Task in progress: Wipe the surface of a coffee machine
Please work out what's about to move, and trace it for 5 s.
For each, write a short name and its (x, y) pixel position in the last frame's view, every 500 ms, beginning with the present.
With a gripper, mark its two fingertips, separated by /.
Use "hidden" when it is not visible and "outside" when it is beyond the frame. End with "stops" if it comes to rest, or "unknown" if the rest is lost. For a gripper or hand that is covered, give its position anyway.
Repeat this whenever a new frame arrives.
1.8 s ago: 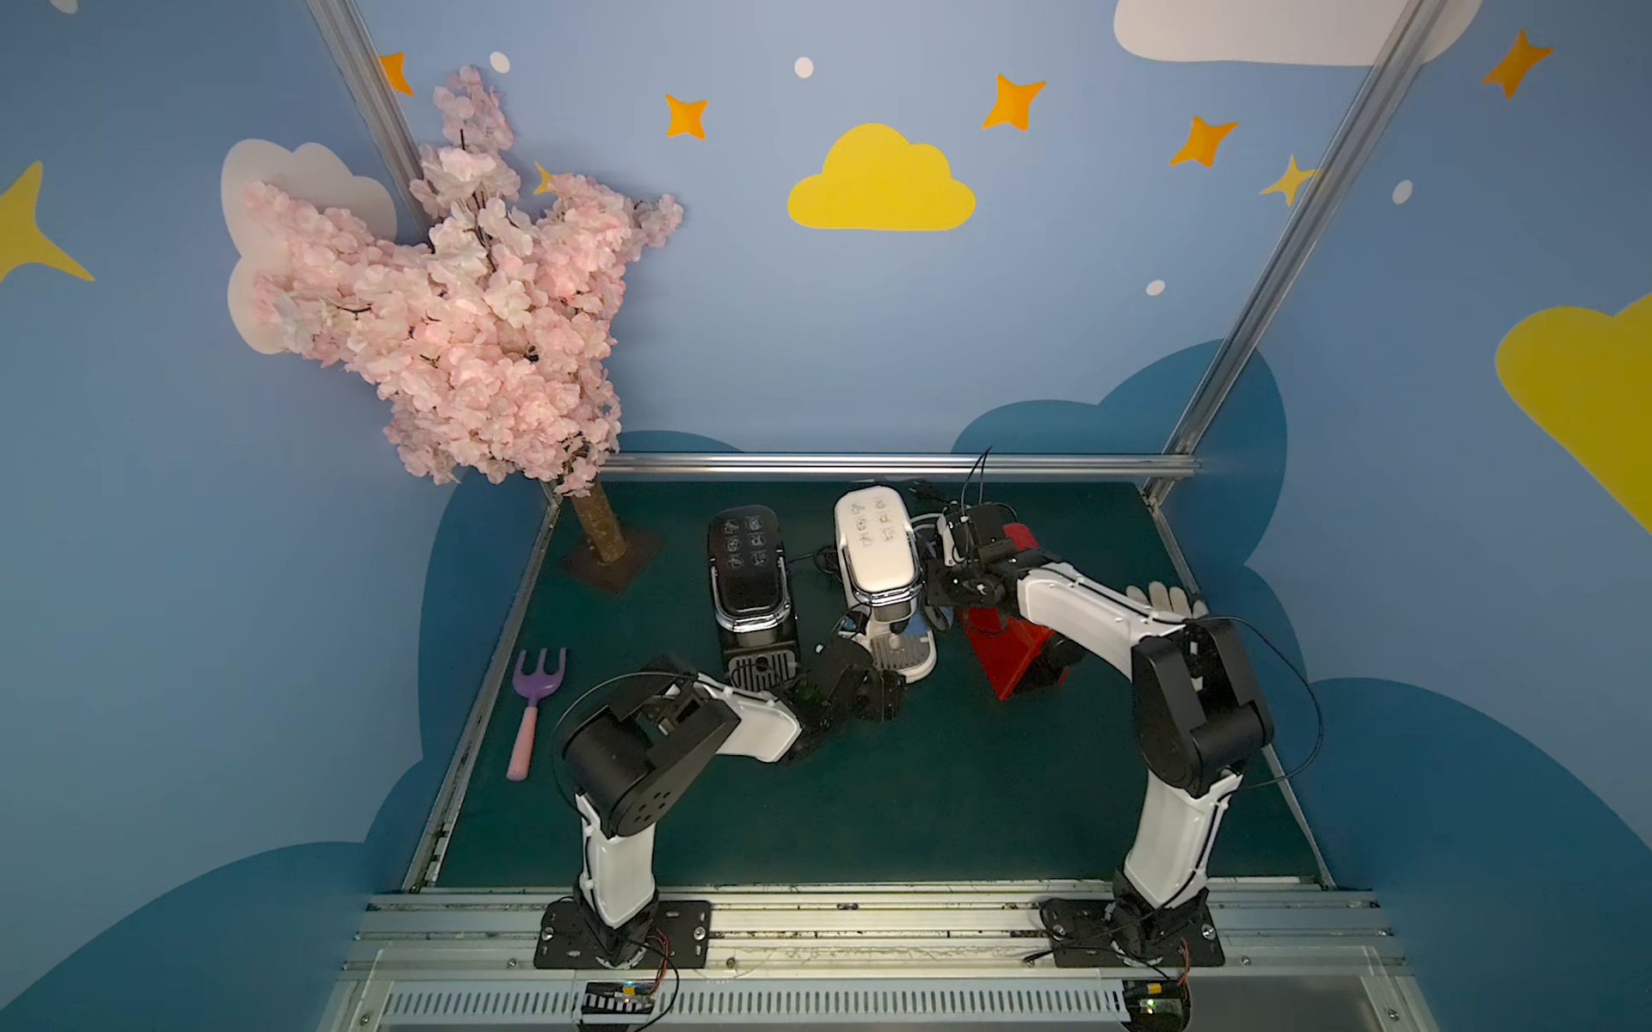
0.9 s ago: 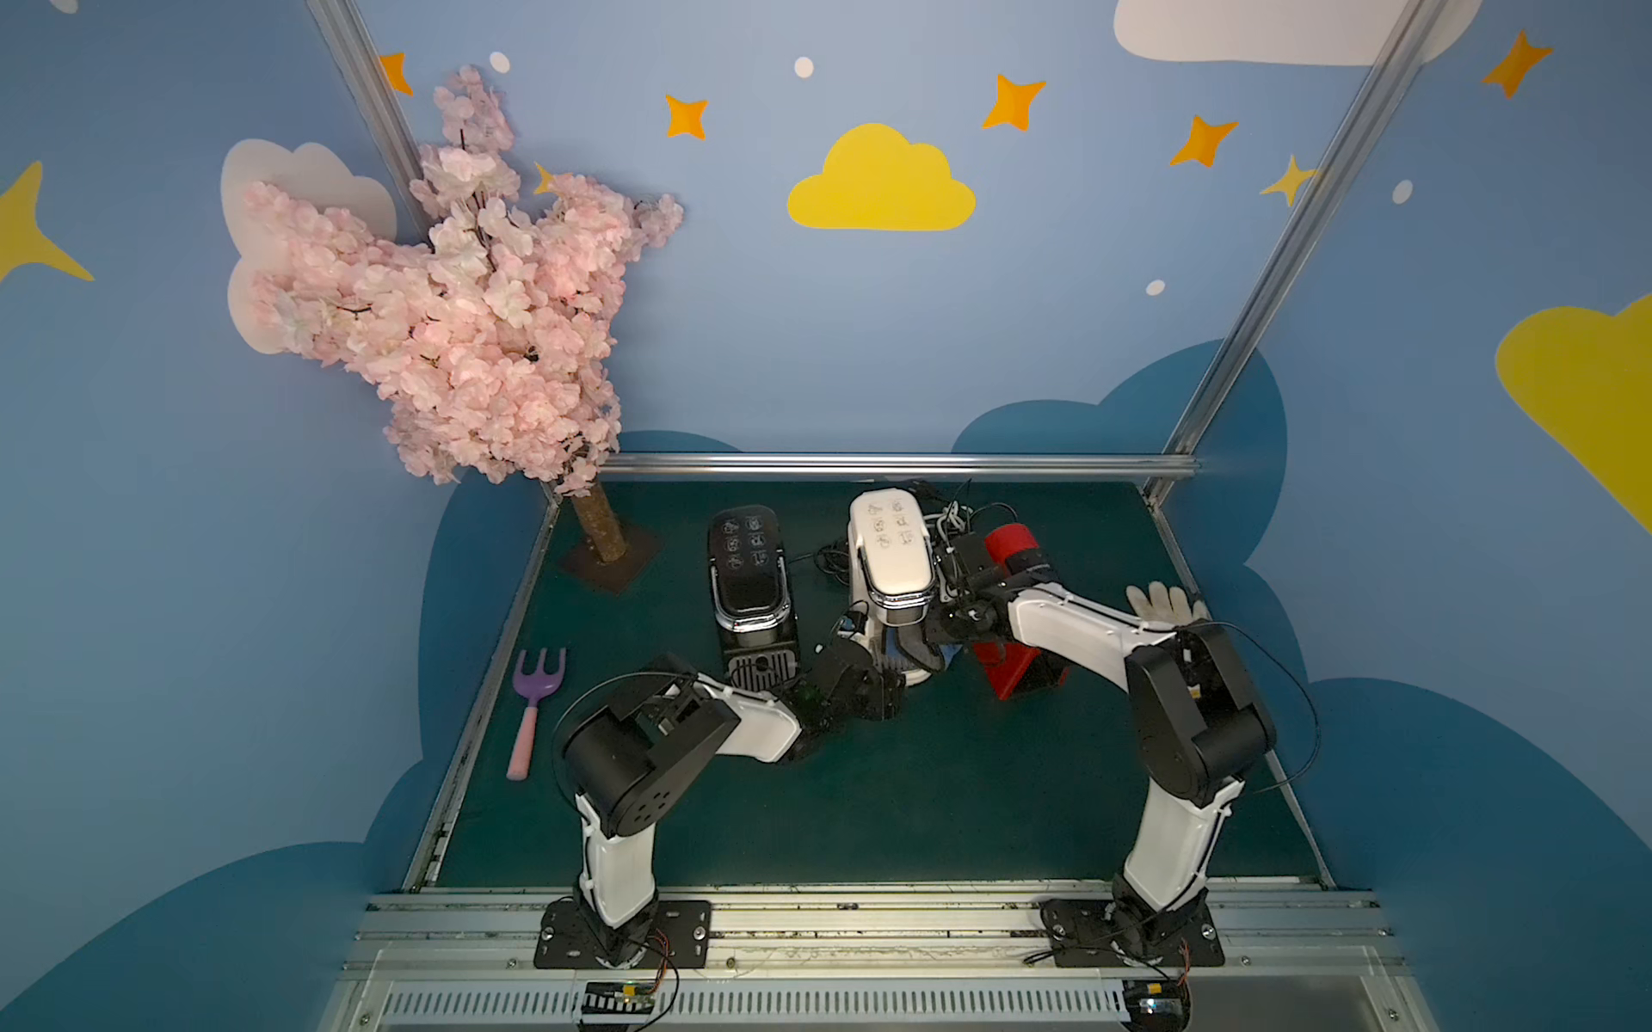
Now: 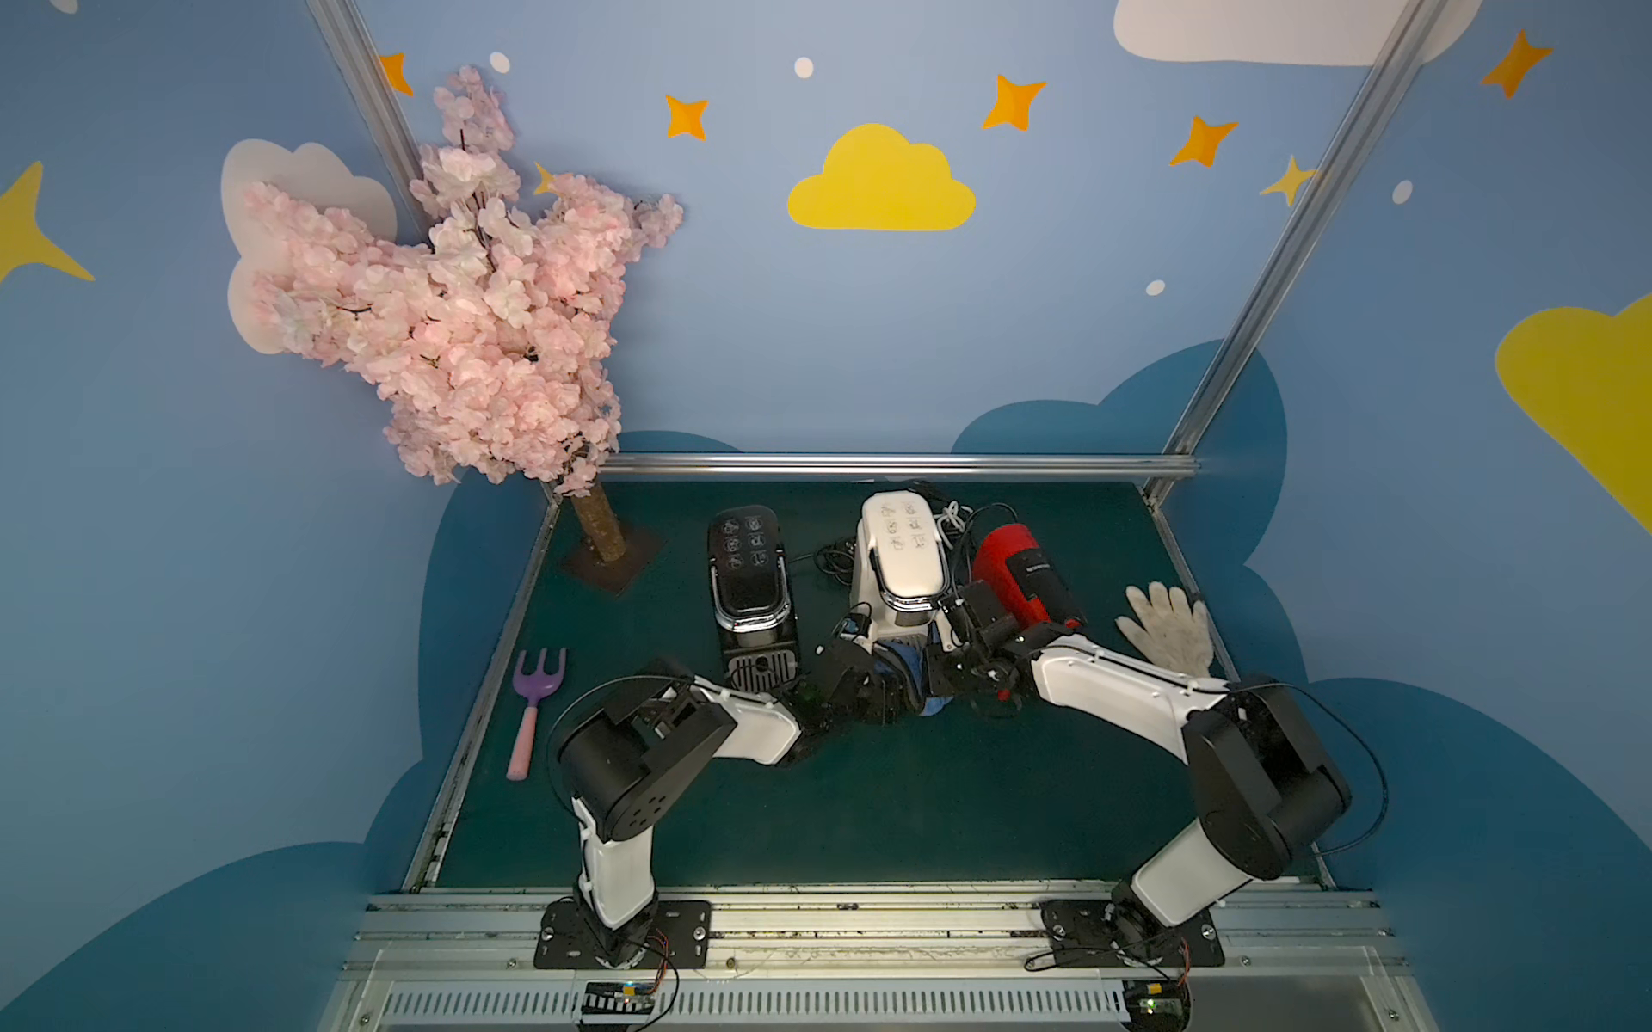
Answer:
blue and grey cloth: (914, 673) (924, 676) (978, 648) (974, 623) (953, 630) (947, 611) (934, 606) (844, 526) (846, 544) (847, 593) (847, 630)
left gripper: (903, 681)/(898, 709) (898, 679)/(891, 709) (888, 666)/(878, 702) (919, 651)/(904, 675) (947, 627)/(934, 645) (955, 632)/(945, 648) (939, 611)/(932, 624) (860, 537)/(854, 552) (860, 547)/(854, 563) (865, 583)/(857, 596) (865, 614)/(854, 624)
right gripper: (924, 681)/(927, 668) (955, 684)/(958, 671) (996, 666)/(996, 650) (989, 620)/(992, 607) (965, 624)/(968, 611) (955, 599)/(958, 586) (947, 593)/(953, 580) (963, 617)/(960, 593) stops

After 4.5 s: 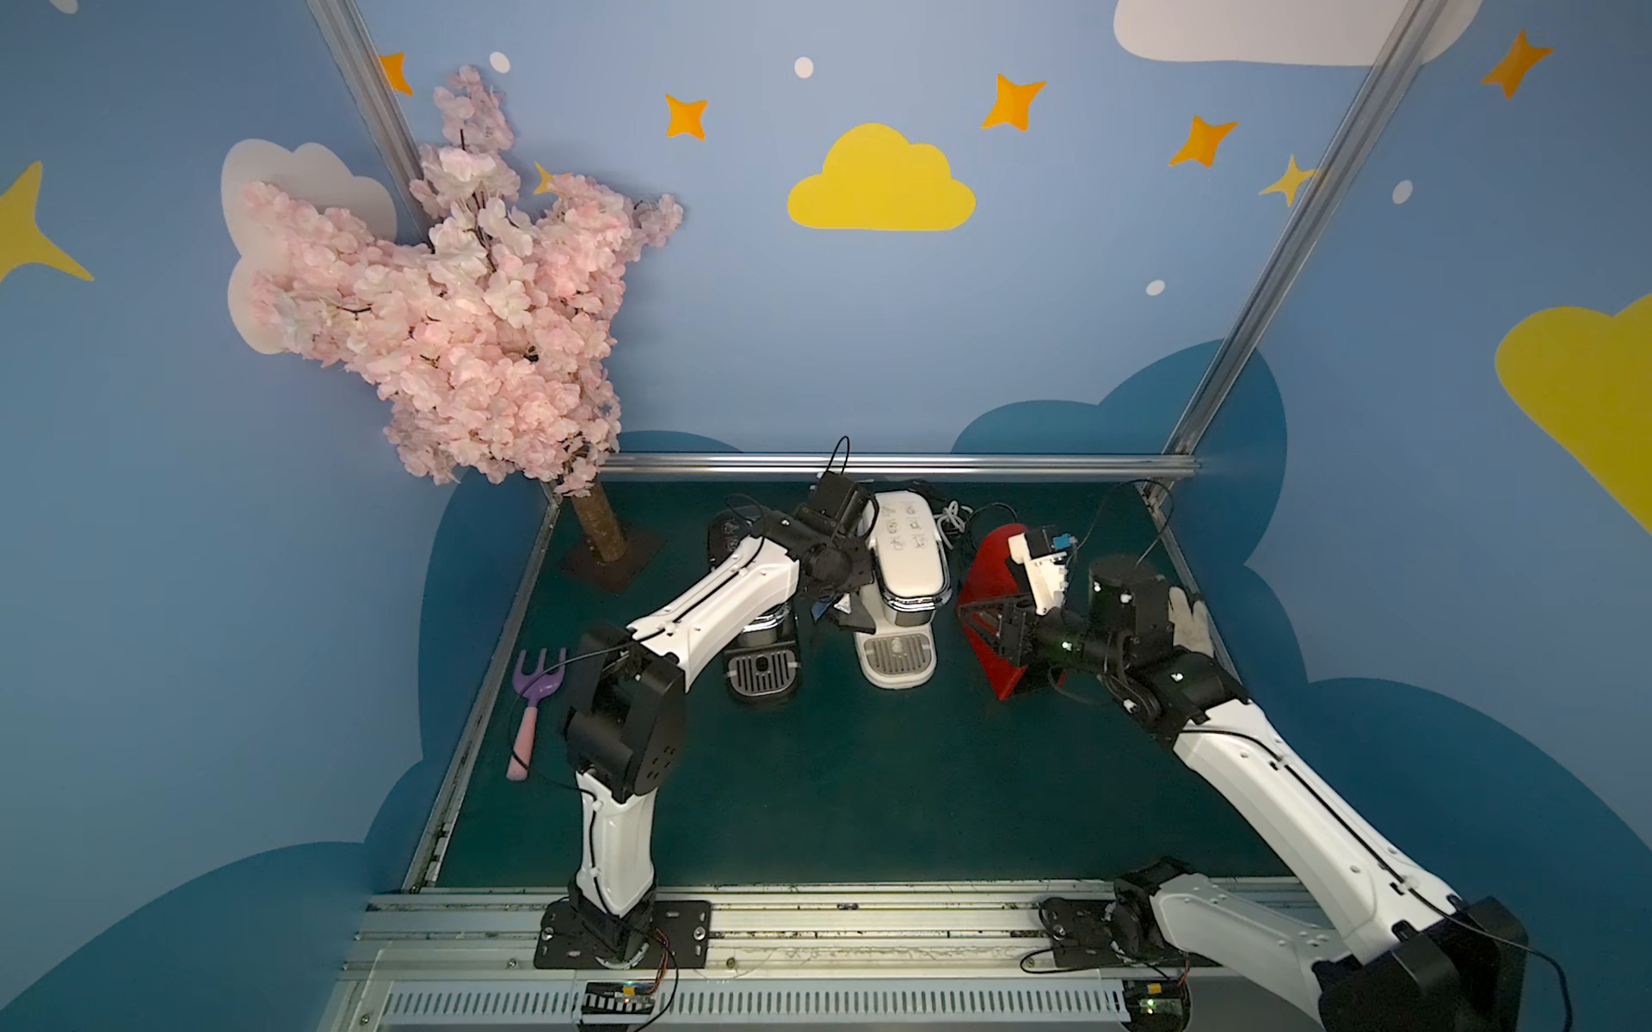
blue and grey cloth: (847, 593) (847, 630) (842, 645) (854, 591) (852, 599) (854, 642) (852, 614) (863, 540) (918, 541) (932, 521) (891, 480)
left gripper: (865, 583)/(857, 596) (865, 614)/(854, 624) (862, 632)/(852, 642) (870, 586)/(862, 599) (870, 591)/(862, 604) (870, 627)/(860, 640) (869, 603)/(859, 616) (874, 547)/(866, 562) (923, 547)/(913, 562) (932, 529)/(921, 542) (896, 494)/(885, 507)
right gripper: (965, 624)/(963, 604) (965, 630)/(960, 606) (971, 637)/(965, 614) (976, 640)/(971, 617) (973, 660)/(971, 637) stops

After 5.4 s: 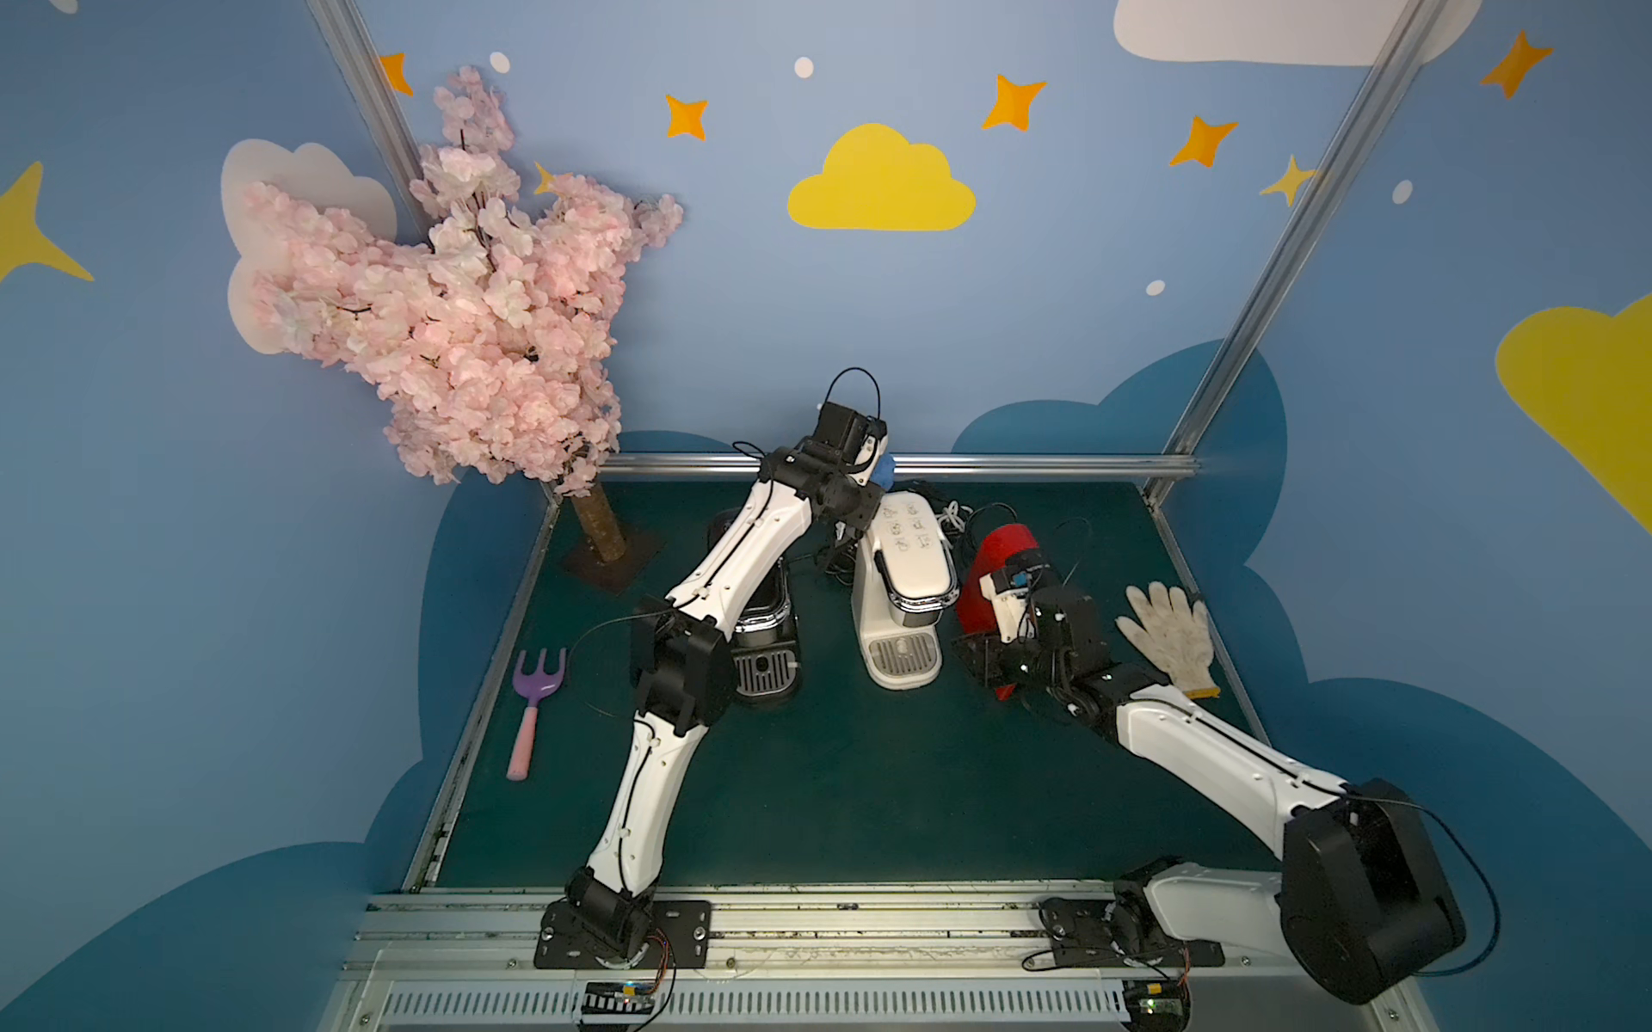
blue and grey cloth: (872, 501) (860, 511) (900, 501) (939, 490) (879, 478) (854, 508) (882, 519) (929, 544) (944, 583) stops
left gripper: (875, 508)/(865, 521) (865, 519)/(854, 531) (901, 511)/(891, 525) (937, 503)/(927, 519) (884, 484)/(874, 499) (865, 511)/(854, 524) (888, 526)/(878, 541) (928, 552)/(918, 567) (937, 596)/(927, 612) (933, 597)/(922, 613) (930, 608)/(920, 624)

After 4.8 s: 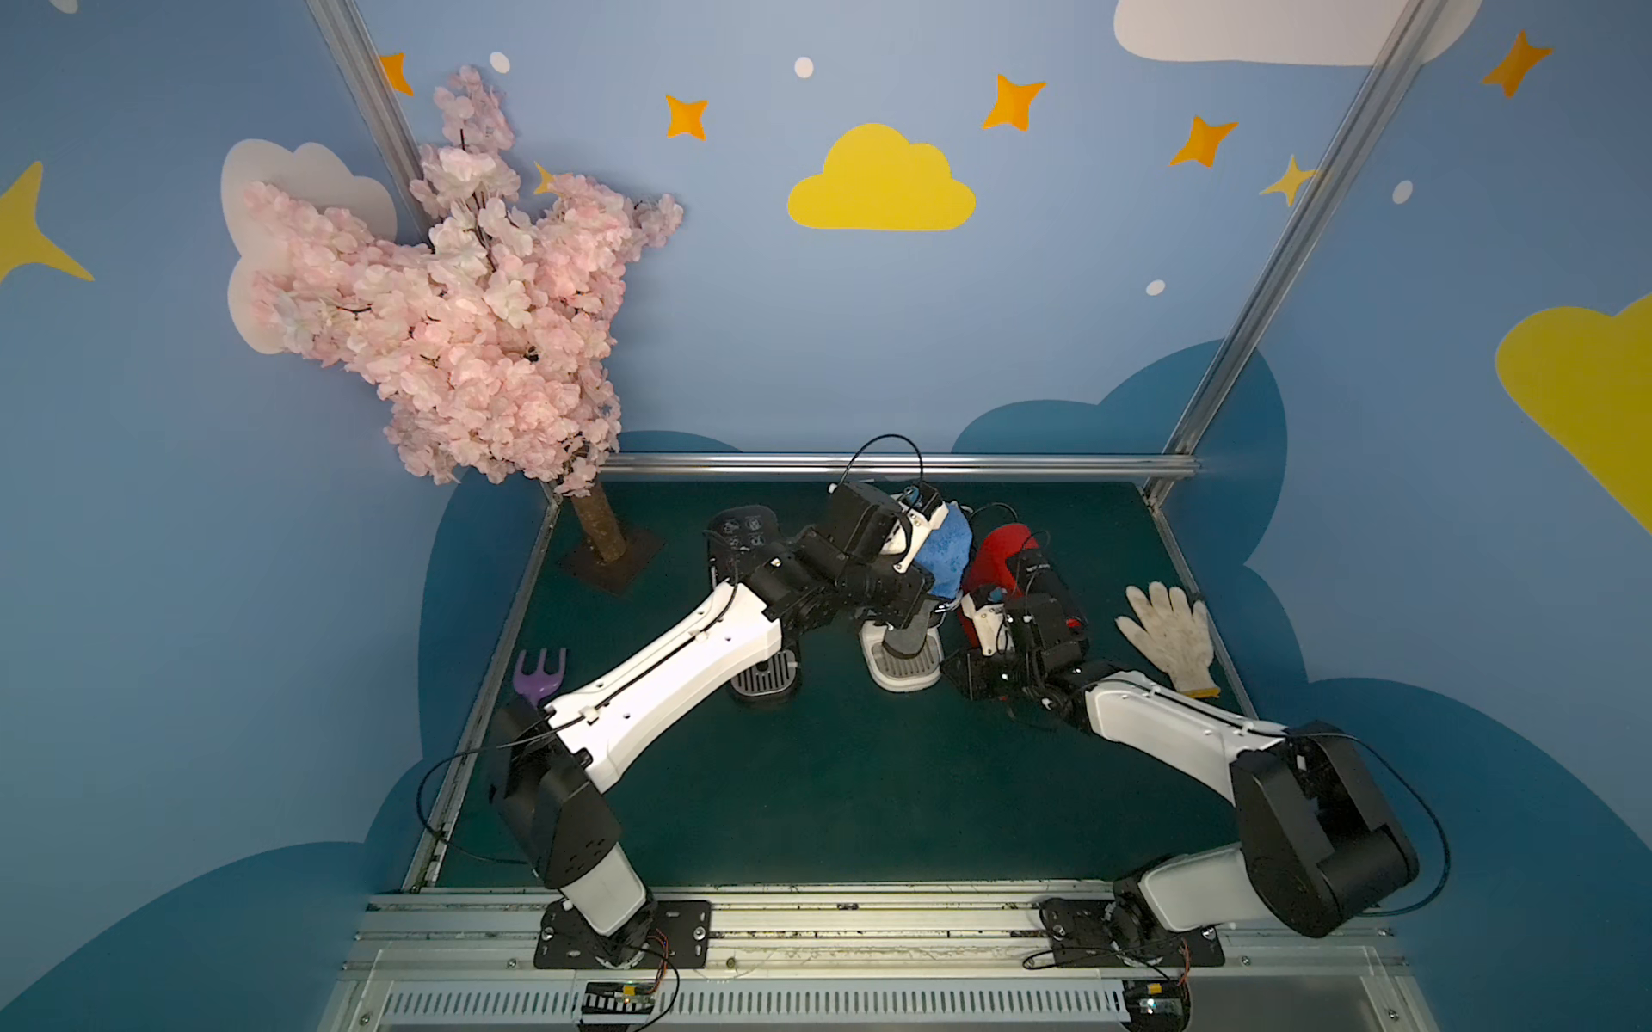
blue and grey cloth: (932, 573) (939, 620) (941, 662) (940, 664) (961, 647) (963, 657) (934, 677) (892, 708) (914, 675) (917, 662) (899, 654)
left gripper: (929, 591)/(919, 606) (932, 634)/(922, 649) (933, 671)/(923, 687) (939, 675)/(928, 691) (958, 664)/(948, 680) (960, 670)/(950, 686) (936, 695)/(926, 710) (900, 719)/(892, 731) (916, 680)/(908, 692) (915, 663)/(907, 675) (903, 662)/(894, 675)
right gripper: (958, 684)/(955, 660) (958, 684)/(955, 660) (958, 684)/(956, 660) (965, 682)/(963, 659) (977, 681)/(974, 657) (983, 691)/(981, 668) (983, 687)/(981, 663) (991, 693)/(988, 670) stops

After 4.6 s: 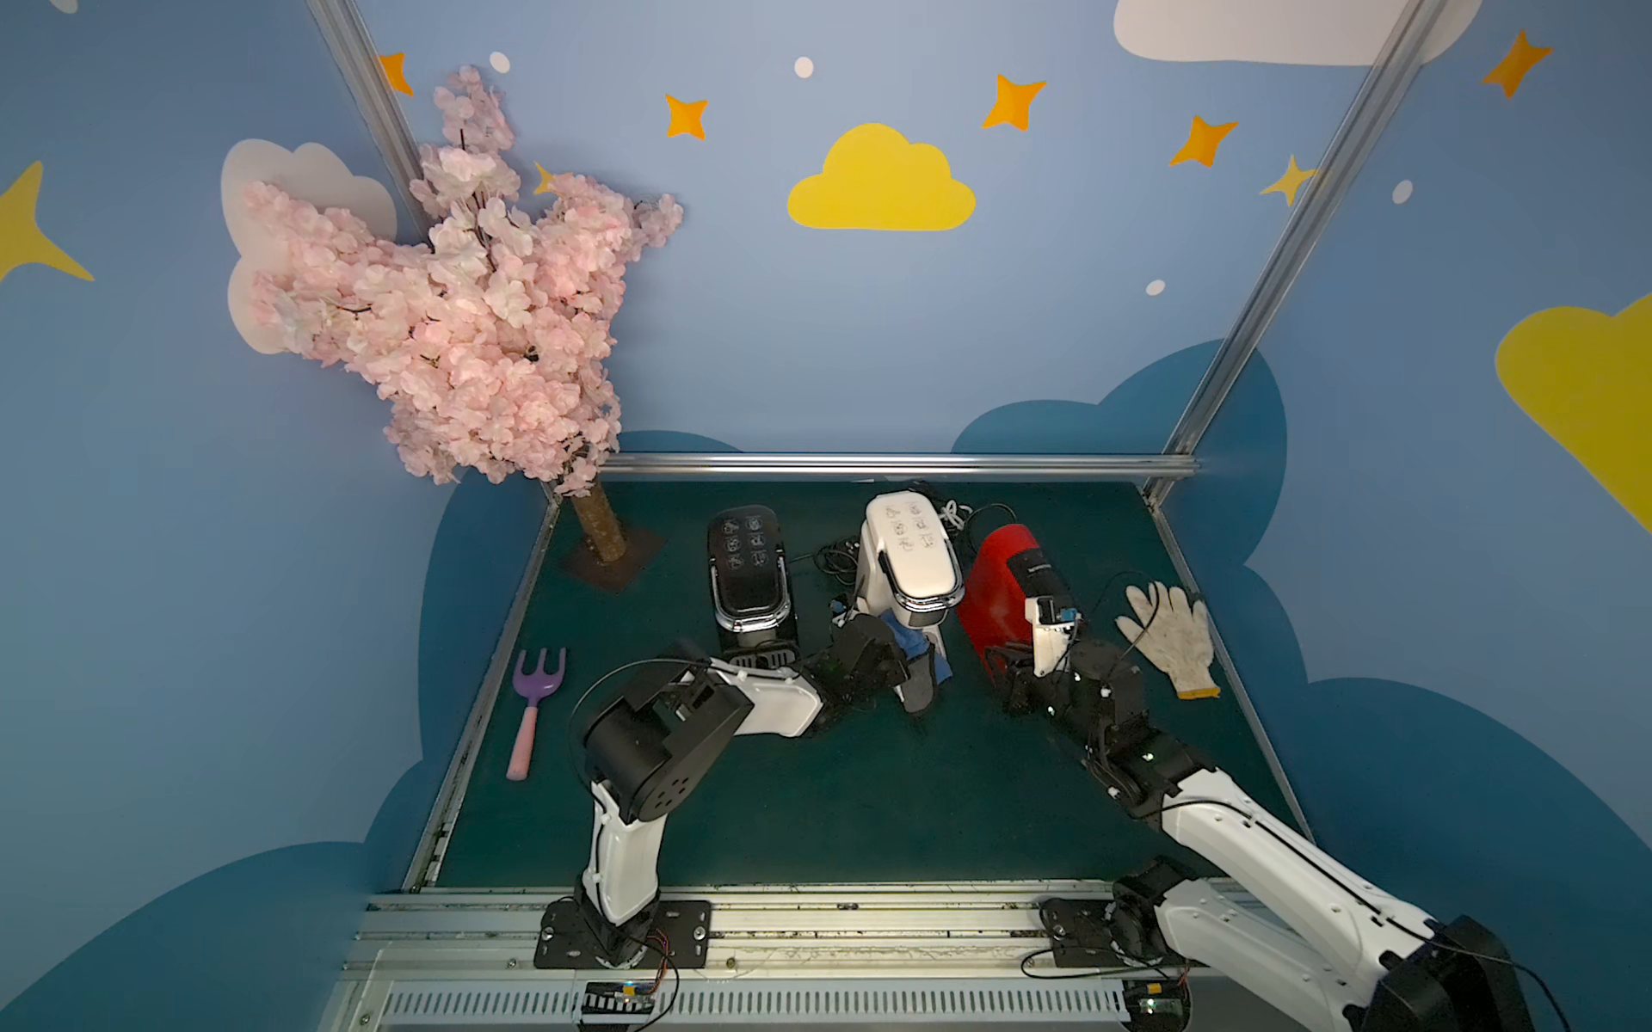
blue and grey cloth: (916, 660) (895, 653) (866, 621) (808, 573) (750, 579) (761, 568) (747, 528) (734, 495) (754, 485) (786, 508) (773, 515)
left gripper: (914, 660)/(906, 673) (900, 662)/(891, 675) (875, 637)/(866, 650) (814, 585)/(807, 600) (758, 579)/(753, 594) (771, 551)/(766, 567) (751, 520)/(746, 535) (737, 495)/(731, 510) (756, 485)/(751, 501) (787, 503)/(782, 518) (774, 514)/(769, 530)

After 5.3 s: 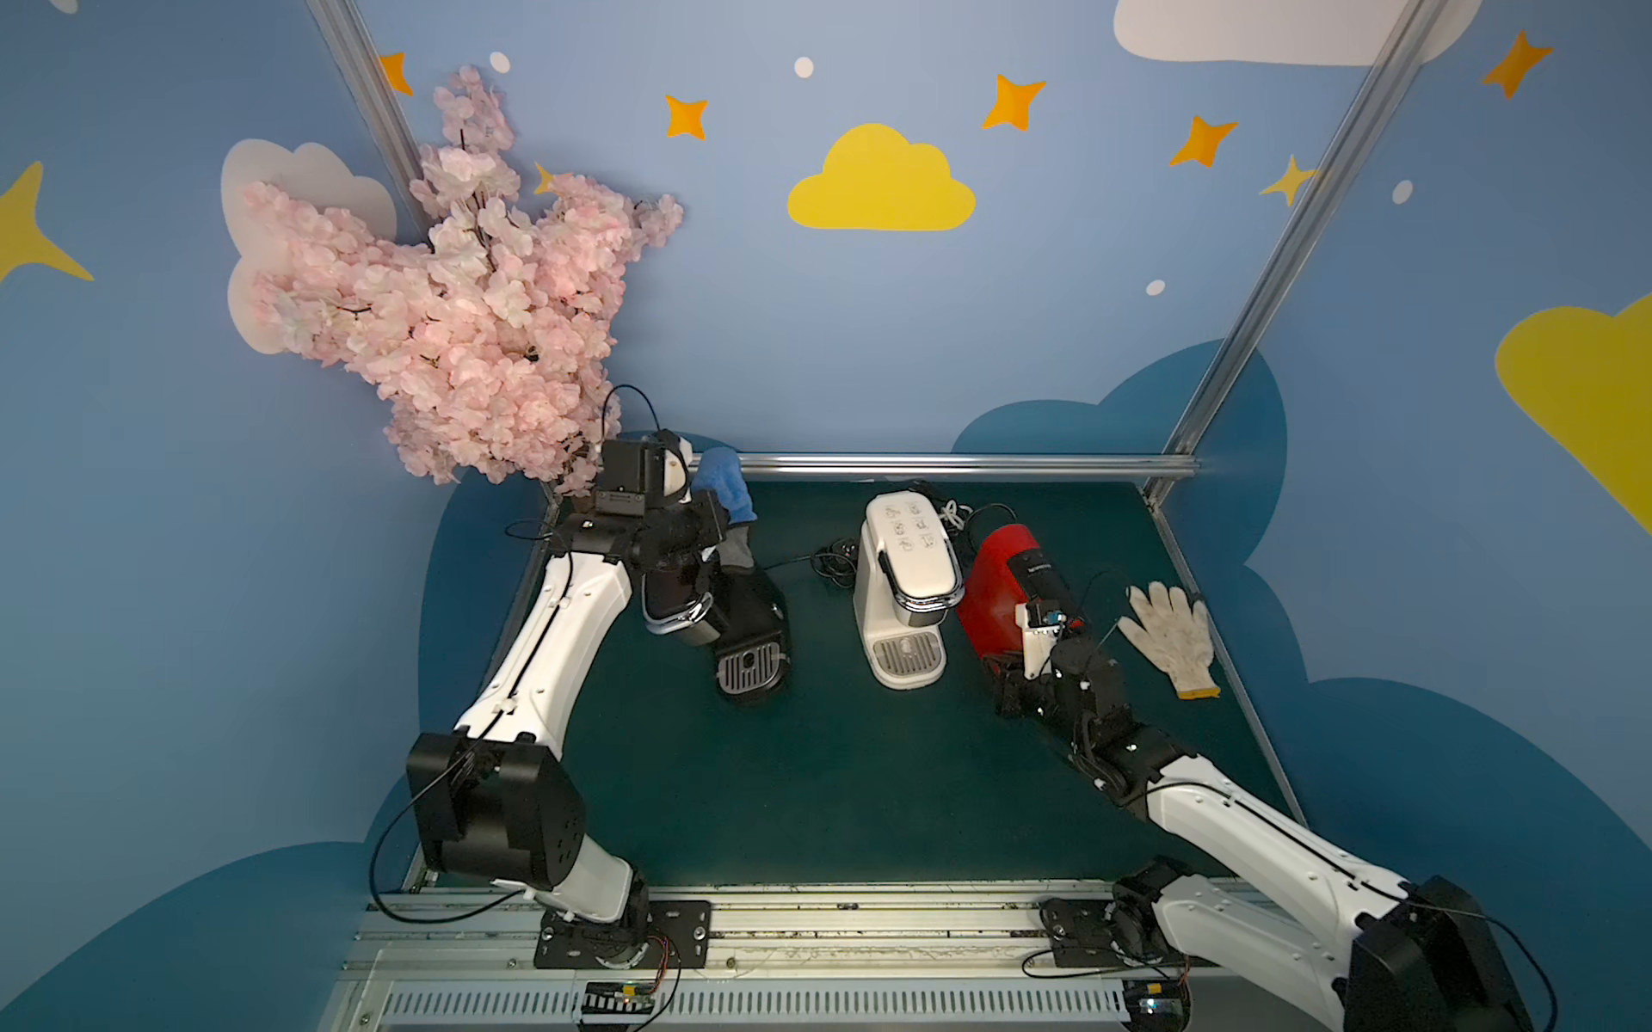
blue and grey cloth: (725, 506) (741, 513) (736, 511) (718, 552) (716, 609) (722, 630) (725, 628) (731, 633) (777, 660) (826, 668) (836, 645)
black coffee machine: (715, 596) (718, 599) (752, 605) (761, 606) (765, 606) (773, 604) (778, 603) (787, 601) (795, 600) (805, 596) (816, 583)
left gripper: (728, 516)/(723, 531) (741, 519)/(736, 534) (732, 519)/(727, 534) (719, 555)/(715, 570) (719, 604)/(716, 619) (726, 623)/(724, 639) (729, 622)/(726, 637) (740, 635)/(736, 651) (783, 662)/(776, 678) (829, 671)/(821, 686) (842, 648)/(834, 663)

